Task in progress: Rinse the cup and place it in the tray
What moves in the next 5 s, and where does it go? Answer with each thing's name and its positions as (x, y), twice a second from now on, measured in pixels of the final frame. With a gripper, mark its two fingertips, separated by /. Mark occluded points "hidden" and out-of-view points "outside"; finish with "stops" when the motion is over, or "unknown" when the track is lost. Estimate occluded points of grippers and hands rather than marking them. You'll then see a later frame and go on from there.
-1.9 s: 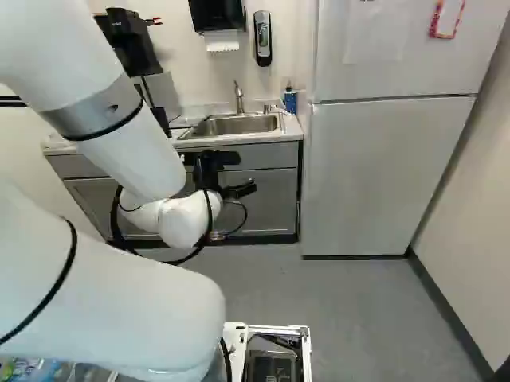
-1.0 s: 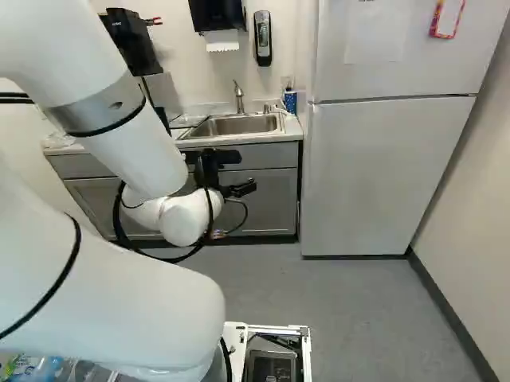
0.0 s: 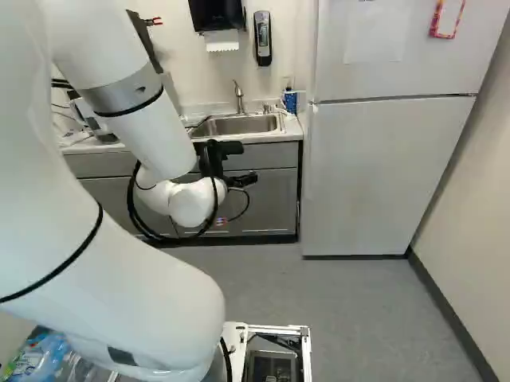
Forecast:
black robot gripper: (205, 174)/(253, 174) (205, 163)/(253, 163) (205, 153)/(253, 152) (204, 145)/(253, 144) (202, 137)/(252, 136) (201, 130)/(251, 129) (200, 123)/(250, 123) (197, 115)/(248, 115) (195, 108)/(246, 108) (193, 101)/(244, 101) (191, 95)/(242, 95)

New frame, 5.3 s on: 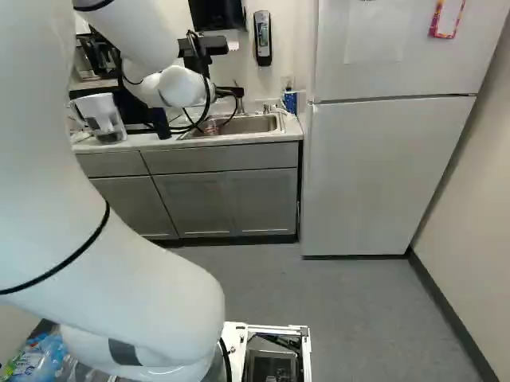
metal faucet handle: (237, 87) (237, 87) (237, 87) (236, 87) (234, 87) (233, 88) (232, 89) (231, 90) (240, 90) (254, 88) (264, 88)
black robot gripper: (190, 92)/(241, 92) (188, 85)/(239, 86) (188, 81)/(239, 82) stops

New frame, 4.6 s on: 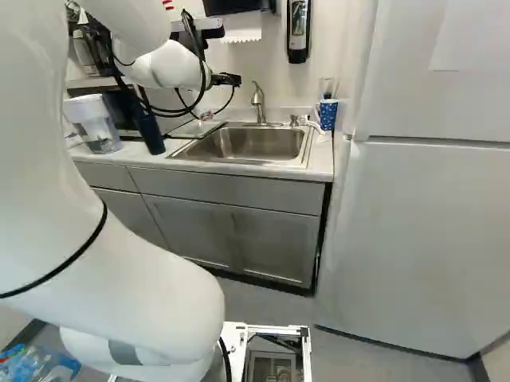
metal faucet handle: (257, 88) (266, 89) (274, 90) (283, 91) stops
black robot gripper: (188, 79)/(238, 80) (188, 79)/(238, 80) (188, 79)/(238, 80) (188, 79)/(238, 80) (189, 79)/(239, 80) (195, 79)/(244, 80) (205, 80)/(251, 82) (216, 81)/(260, 83) (226, 82)/(269, 84) (232, 83)/(273, 86) (239, 84)/(278, 87)

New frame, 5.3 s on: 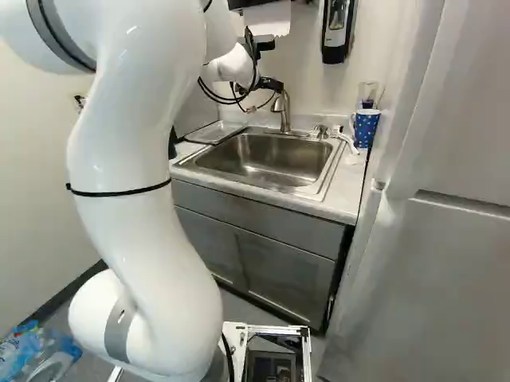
black robot gripper: (242, 84)/(281, 88) (243, 84)/(282, 87) (243, 82)/(282, 84) (243, 80)/(282, 83) (245, 79)/(284, 82) (246, 78)/(285, 81) (246, 78)/(284, 80) (240, 80)/(280, 83) (236, 80)/(277, 82) (234, 77)/(276, 78) (236, 80)/(279, 81)

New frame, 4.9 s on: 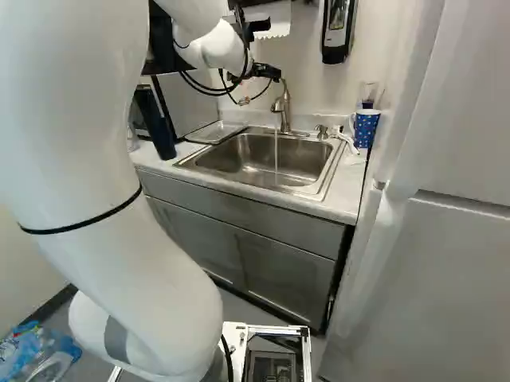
black robot gripper: (235, 79)/(278, 80) (242, 87)/(282, 86) (247, 96)/(288, 94) (251, 106)/(291, 105) (249, 115)/(291, 117) (244, 120)/(289, 123) (242, 119)/(286, 121) (236, 115)/(280, 116) (228, 108)/(269, 107) (218, 99)/(259, 98) (205, 91)/(248, 89)

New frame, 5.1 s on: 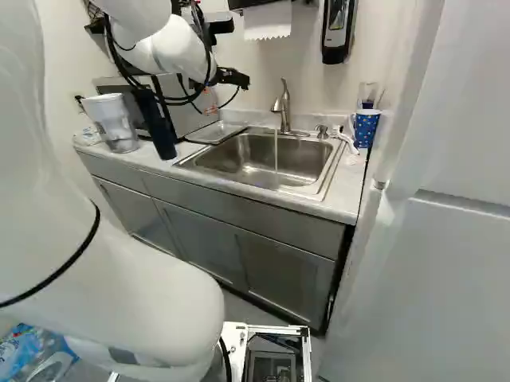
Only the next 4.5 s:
black robot gripper: (202, 89)/(245, 88) (189, 82)/(233, 80) (176, 81)/(220, 80) (164, 80)/(207, 79) (151, 80)/(194, 79) (139, 83)/(182, 83) (127, 84)/(171, 84) (130, 94)/(173, 94) (133, 103)/(175, 103) (137, 112)/(178, 110)

